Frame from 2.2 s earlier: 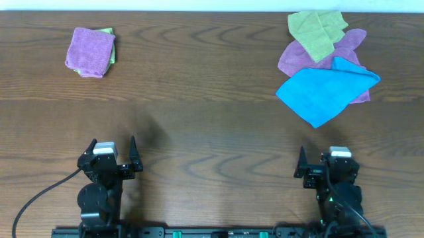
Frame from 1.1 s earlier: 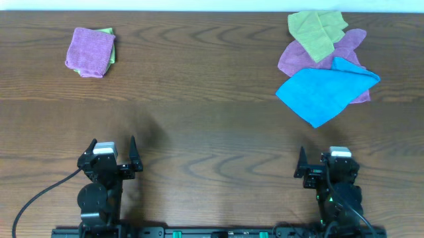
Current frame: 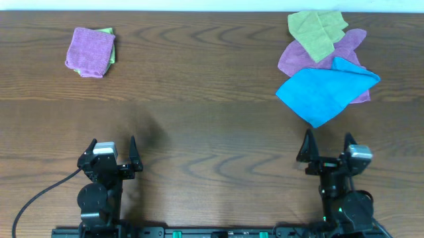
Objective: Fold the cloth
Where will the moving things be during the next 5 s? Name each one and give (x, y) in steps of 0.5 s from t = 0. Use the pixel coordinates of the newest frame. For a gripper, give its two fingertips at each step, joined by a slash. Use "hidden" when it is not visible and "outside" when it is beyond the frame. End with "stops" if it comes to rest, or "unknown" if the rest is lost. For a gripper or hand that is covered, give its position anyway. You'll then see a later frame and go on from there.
blue cloth: (326, 91) (326, 91) (326, 91) (326, 91) (326, 91) (326, 91) (326, 91) (325, 91) (323, 92) (313, 93) (304, 104)
robot's right gripper: (310, 128)/(346, 133) (318, 106)/(348, 120) (310, 108)/(339, 120) (329, 92)/(344, 98) (338, 91)/(357, 100) (338, 96)/(344, 99) (337, 96)/(342, 99) (342, 93)/(343, 94) (344, 87)/(344, 87) (334, 75)/(334, 75) (277, 76)/(277, 76)

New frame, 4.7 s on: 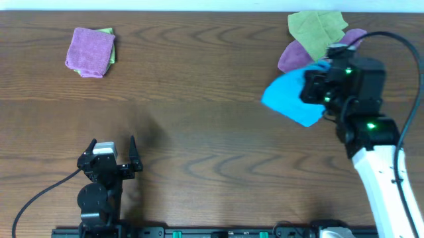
blue cloth: (301, 93) (307, 112) (312, 132) (317, 152) (203, 116) (164, 124) stops
robot's right gripper: (300, 73)/(300, 73) (290, 87)/(290, 87) (326, 118)/(326, 118) (349, 115)/(349, 115) (201, 105)/(207, 100) (206, 110)/(233, 93) (190, 101)/(210, 81) (198, 97)/(210, 80) (204, 84)/(210, 77) (205, 83)/(205, 83) (197, 84)/(197, 84)

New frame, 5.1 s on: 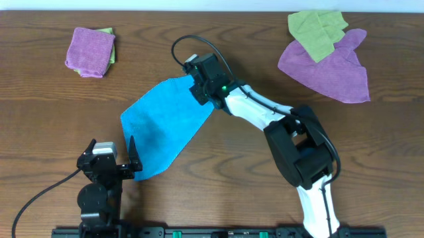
blue cloth: (165, 122) (166, 121) (185, 109) (203, 97) (203, 97) (203, 97) (203, 97) (205, 91) (244, 67) (238, 97) (238, 97)
robot's right gripper: (200, 83)/(200, 83) (204, 84)/(204, 84) (242, 73)/(242, 73) (233, 75)/(260, 70) (233, 69)/(257, 61) (240, 74)/(260, 69) (240, 77)/(256, 75) (243, 51)/(243, 51) (207, 84)/(216, 78) (202, 94)/(228, 75) (252, 111)/(252, 111)

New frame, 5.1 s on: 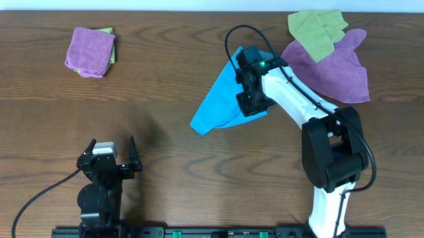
robot's left gripper: (96, 140)/(132, 137) (96, 140)/(132, 137) (96, 140)/(132, 137) (96, 140)/(132, 137) (96, 140)/(132, 137) (101, 137)/(136, 135) (113, 123)/(150, 133) (140, 115)/(171, 133) (213, 51)/(238, 74) (230, 50)/(251, 71) (242, 59)/(259, 77)
robot's right gripper: (254, 110)/(254, 110) (256, 91)/(256, 91) (256, 109)/(256, 109) (255, 131)/(255, 131) (263, 117)/(263, 117) (317, 155)/(317, 155) (319, 194)/(325, 193) (350, 195)/(367, 193) (351, 193)/(394, 181) (346, 197)/(386, 189) (343, 200)/(380, 195)

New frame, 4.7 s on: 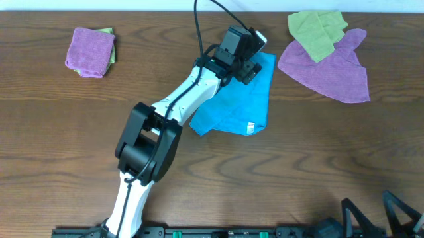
blue cloth: (238, 97) (238, 97) (238, 97) (238, 97) (238, 94) (227, 89) (213, 85) (213, 85) (213, 85) (212, 84) (209, 83)
robot's left gripper: (236, 46)/(256, 65) (242, 66)/(259, 83) (242, 70)/(255, 83) (245, 77)/(253, 85) (237, 72)/(238, 72) (168, 59)/(174, 61) (156, 51)/(170, 56) (177, 51)/(194, 57) (165, 47)/(184, 54) (155, 47)/(174, 54) (144, 49)/(163, 57)
robot's right gripper: (345, 198)/(383, 192) (342, 201)/(379, 196) (342, 201)/(378, 197) (342, 202)/(376, 197) (343, 202)/(374, 197) (346, 200)/(377, 197) (338, 182)/(367, 184) (326, 170)/(358, 173) (322, 170)/(354, 172) stops

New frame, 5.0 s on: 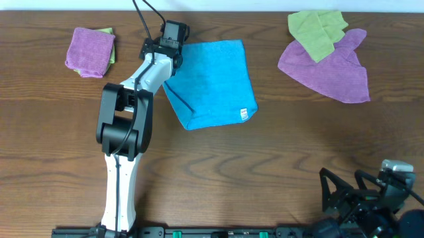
robot's left gripper: (144, 49)/(163, 57) (146, 45)/(166, 54) (179, 88)/(184, 91) (184, 101)/(198, 105) (187, 108)/(204, 114) (177, 109)/(194, 117) (165, 123)/(177, 129) (166, 130)/(182, 133) (161, 126)/(176, 124) (169, 127)/(185, 124) (170, 127)/(185, 124)
robot's right gripper: (322, 169)/(354, 171) (322, 153)/(355, 156) (270, 85)/(292, 86) (247, 88)/(264, 88) (247, 89)/(264, 89) (248, 90)/(264, 91) (248, 92)/(264, 93) (255, 104)/(269, 106) (251, 110)/(264, 113) (251, 115)/(262, 120) (250, 110)/(257, 114)

